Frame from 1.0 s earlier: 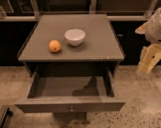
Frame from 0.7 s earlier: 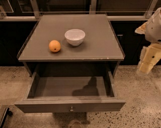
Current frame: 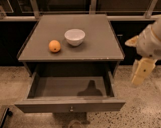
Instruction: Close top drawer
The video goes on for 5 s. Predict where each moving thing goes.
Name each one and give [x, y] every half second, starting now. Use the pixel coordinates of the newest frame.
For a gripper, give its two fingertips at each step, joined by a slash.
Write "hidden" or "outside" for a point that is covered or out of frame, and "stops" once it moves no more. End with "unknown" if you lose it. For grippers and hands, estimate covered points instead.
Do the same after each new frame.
grey wooden drawer: [71, 88] [71, 88] [71, 88] [71, 88] [71, 88] [71, 88] [71, 88] [71, 86] [71, 83] [72, 80] [72, 77]
robot gripper: [125, 43]/[133, 86] [124, 61]/[128, 98] [124, 78]/[124, 110] [122, 87]/[121, 101] [123, 93]/[123, 97] [124, 105]/[125, 108] [120, 108]/[120, 111] [114, 107]/[115, 109] [112, 103]/[113, 106] [112, 102]/[113, 105] [111, 97]/[111, 100]

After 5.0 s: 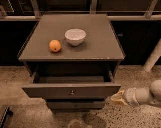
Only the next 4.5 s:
grey wooden drawer: [72, 77] [72, 75] [72, 73] [72, 71] [72, 69] stops
robot gripper: [111, 97]/[111, 100] [109, 92]/[110, 95] [108, 88]/[109, 91] [109, 88]/[109, 90] [108, 85]/[108, 87] [106, 81]/[106, 83] [105, 80]/[106, 83] [113, 88]/[113, 91] [122, 96]/[121, 100] [122, 96]/[121, 100]

